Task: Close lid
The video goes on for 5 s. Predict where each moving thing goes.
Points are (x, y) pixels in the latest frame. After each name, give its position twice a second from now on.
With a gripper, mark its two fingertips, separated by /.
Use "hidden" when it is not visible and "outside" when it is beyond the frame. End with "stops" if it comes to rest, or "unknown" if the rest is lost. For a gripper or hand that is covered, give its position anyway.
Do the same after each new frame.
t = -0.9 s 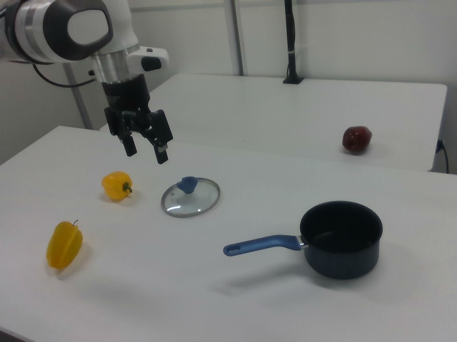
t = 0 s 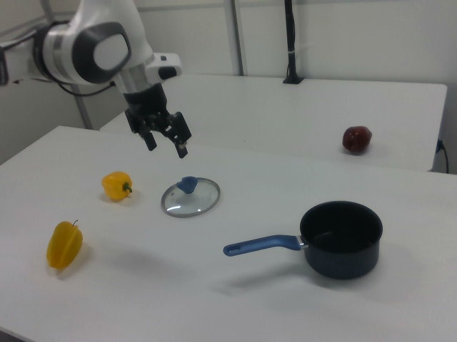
glass lid with blue knob: (191, 197) (191, 197) (191, 197) (191, 197) (193, 197) (194, 194) (213, 179) (238, 162) (283, 179) (331, 207) (337, 215)
gripper: (183, 155)/(154, 148) (194, 166)/(167, 161) (200, 179)/(175, 173) (200, 187)/(176, 179) (198, 187)/(181, 183) (197, 187)/(182, 183) (197, 164)/(182, 159) (234, 143)/(218, 138) (299, 160)/(280, 155) (340, 195)/(318, 186) (353, 210)/(331, 201)

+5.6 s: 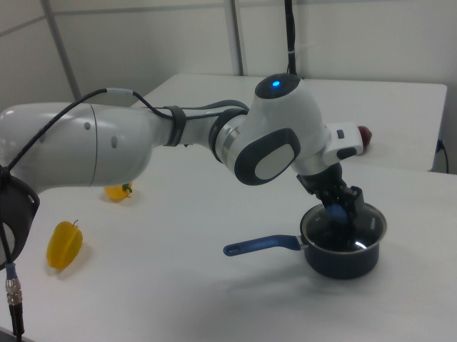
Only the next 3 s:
gripper: (352, 216)/(330, 207) (348, 215)/(327, 205) (351, 216)/(330, 206) (351, 216)/(330, 206) (351, 217)/(329, 206) (354, 216)/(321, 200) (317, 180)/(284, 166)

